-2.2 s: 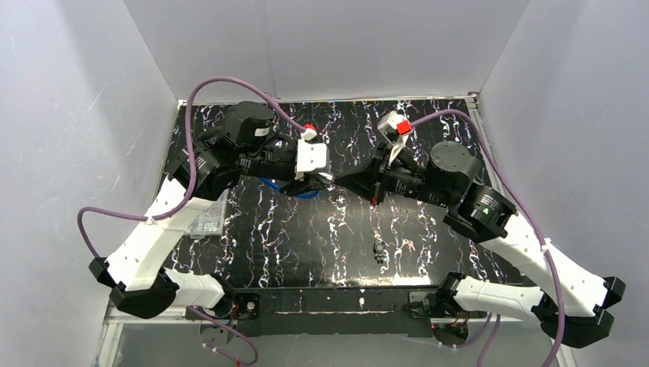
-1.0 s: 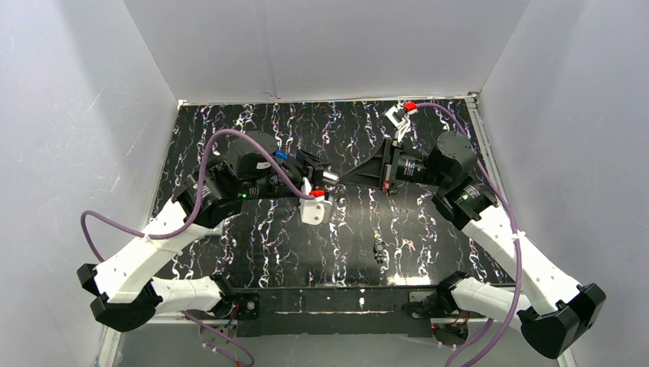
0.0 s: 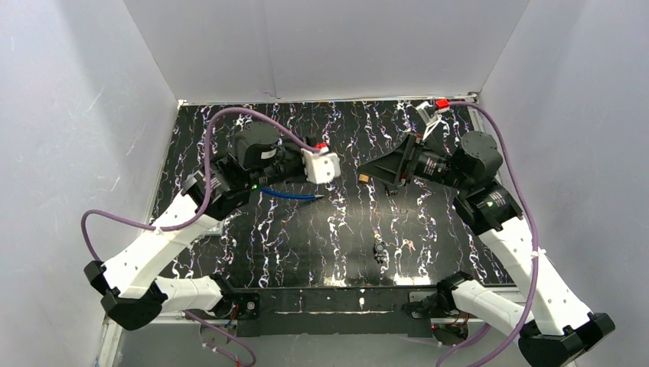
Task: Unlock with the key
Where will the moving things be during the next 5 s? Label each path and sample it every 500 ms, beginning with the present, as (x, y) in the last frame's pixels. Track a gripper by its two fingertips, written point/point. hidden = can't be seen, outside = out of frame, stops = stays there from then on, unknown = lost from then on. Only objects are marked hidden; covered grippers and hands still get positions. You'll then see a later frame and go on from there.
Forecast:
blue cable lock: (289, 178) (277, 163) (274, 157) (272, 156) (270, 153) (286, 169) (300, 179) (303, 167) (301, 181) (290, 184) (292, 190)
cable lock key: hidden (324, 115) (319, 97) (309, 86) (306, 78) hidden hidden (334, 116) hidden hidden hidden
robot's left gripper: (317, 145)/(320, 160) (300, 110)/(310, 123) (297, 103)/(309, 111) (292, 91)/(305, 97) (291, 84)/(305, 90) (280, 82)/(303, 93) (263, 95)/(287, 108) (242, 84)/(269, 100) (240, 90)/(266, 108) (242, 97)/(267, 116) (247, 101)/(271, 121)
robot's right gripper: (358, 167)/(364, 163) (336, 195)/(348, 185) (278, 202)/(291, 179) (250, 197)/(261, 173) (243, 192)/(246, 184) (260, 187)/(260, 187) (272, 189)/(272, 189) (278, 179)/(278, 179) (275, 195)/(275, 195) (255, 183)/(255, 183) (261, 201)/(261, 201)

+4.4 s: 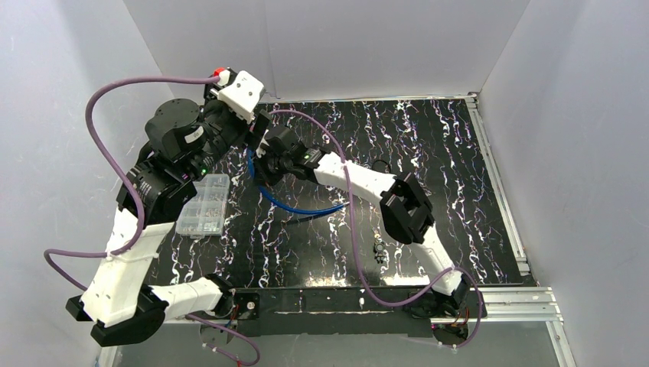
blue cable lock: (290, 182) (292, 188) (293, 194) stops
robot's left gripper: (241, 94)/(267, 113) (247, 101)/(271, 121) (252, 98)/(273, 116) (254, 90)/(278, 111) (280, 134)/(300, 157) (288, 193)/(303, 217) (289, 203)/(302, 227) (285, 208)/(299, 232) (286, 204)/(300, 227) stops
robot's right gripper: (256, 183)/(256, 183) (259, 197)/(259, 197) (252, 210)/(266, 207) (261, 186)/(278, 181) (349, 169)/(370, 169) (397, 210)/(418, 220) (397, 226)/(412, 235) (397, 240)/(413, 250) (403, 239)/(412, 246) (408, 242)/(409, 243) (407, 236)/(407, 236)

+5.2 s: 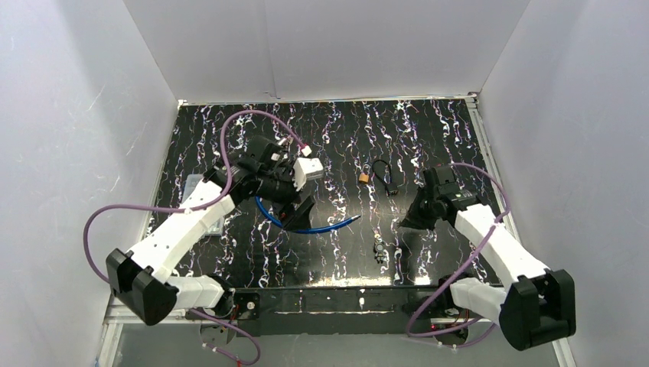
small silver key: (399, 226) (373, 203) (358, 208) (357, 212) (356, 213) (355, 211) stops
robot's left gripper: (301, 203)/(311, 228) (347, 207)/(350, 233) (357, 202)/(358, 217) (359, 214)/(358, 215) (354, 215)/(354, 216) (350, 210)/(350, 211) (347, 206)/(347, 207) (348, 211)/(348, 212) (347, 211)/(347, 212) (348, 211)/(348, 212) (345, 203)/(345, 216)
robot's right gripper: (403, 224)/(403, 224) (377, 200)/(377, 200) (362, 205)/(362, 205) (358, 207)/(358, 207) (359, 210)/(359, 210) (361, 212)/(361, 212) (361, 216)/(372, 209) (355, 201)/(363, 187) (348, 207)/(348, 207) (349, 207)/(349, 207) (354, 207)/(354, 207)

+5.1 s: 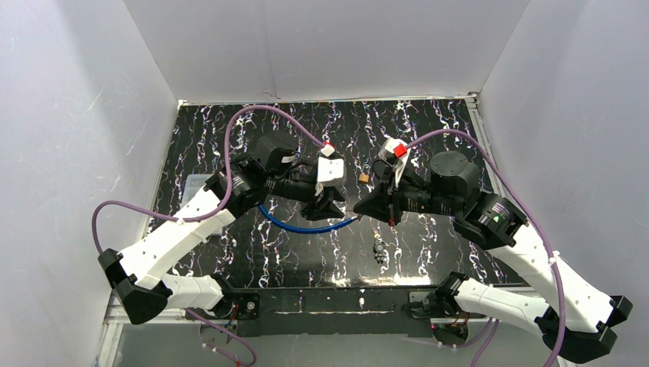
robot's right gripper: (354, 208)/(354, 208) (354, 207)/(354, 207) (353, 204)/(353, 204) (353, 212)/(356, 205) (353, 209)/(357, 201) (348, 204)/(351, 196) (349, 207)/(351, 201) (352, 208)/(352, 208) (354, 208)/(359, 197) (347, 204)/(352, 194) (348, 208)/(352, 197)

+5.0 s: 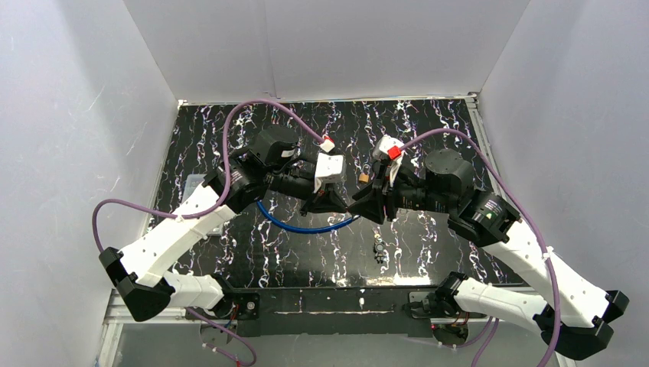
small silver key: (349, 210) (350, 209) (367, 211) (396, 209) (407, 199) stops
black cable padlock: (384, 177) (384, 177) (384, 177) (384, 177) (384, 177) (384, 178) (384, 181) (378, 188) (363, 198) (348, 209) (345, 210)
small brass padlock: (364, 177) (364, 177) (364, 177) (364, 177) hidden hidden (363, 176) (360, 177) (346, 182) (333, 187) (333, 187)
robot's left gripper: (348, 210)/(348, 211) (349, 209)/(349, 210) (349, 188)/(349, 216) (356, 153)/(364, 172) (375, 168)/(371, 189) (386, 176)/(380, 195) (393, 178)/(386, 199) (387, 187)/(383, 201) (365, 208)/(363, 219) (363, 199)/(359, 221) (366, 189)/(350, 211)
robot's right gripper: (348, 208)/(352, 197) (351, 205)/(351, 205) (365, 208)/(365, 208) (400, 206)/(400, 206) (415, 198)/(415, 198) stops

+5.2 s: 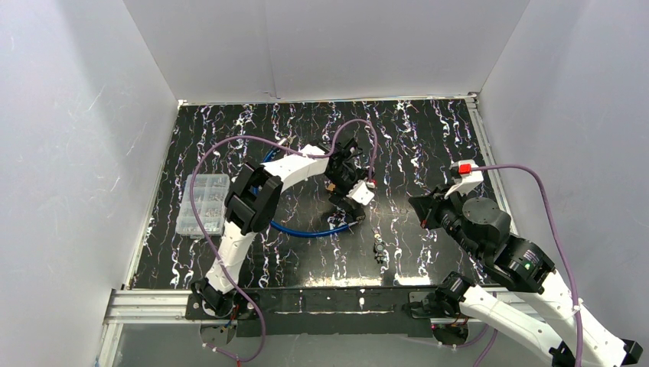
small silver key: (406, 198) (407, 198) (408, 198) (408, 197) (401, 187) (372, 173) (354, 163) (347, 159) (345, 154) (344, 150) (344, 147)
black cable padlock: (344, 211) (344, 211) (344, 211) (350, 194) (350, 151) (324, 125) (315, 121) stops
robot's left gripper: (367, 191)/(351, 210) (361, 201)/(350, 212) (353, 210)/(352, 211) (352, 205)/(352, 206) (358, 148)/(358, 149) (319, 124)/(320, 125) (321, 131)/(321, 132) stops
robot's right gripper: (412, 197)/(412, 197) (412, 197)/(412, 197) (414, 198)/(414, 198) (415, 198)/(415, 198) (410, 188)/(410, 188) (372, 175)/(372, 175) (358, 162)/(358, 162) (354, 161)/(354, 161) (349, 153)/(349, 153) (350, 150)/(350, 150) (347, 145)/(347, 145)

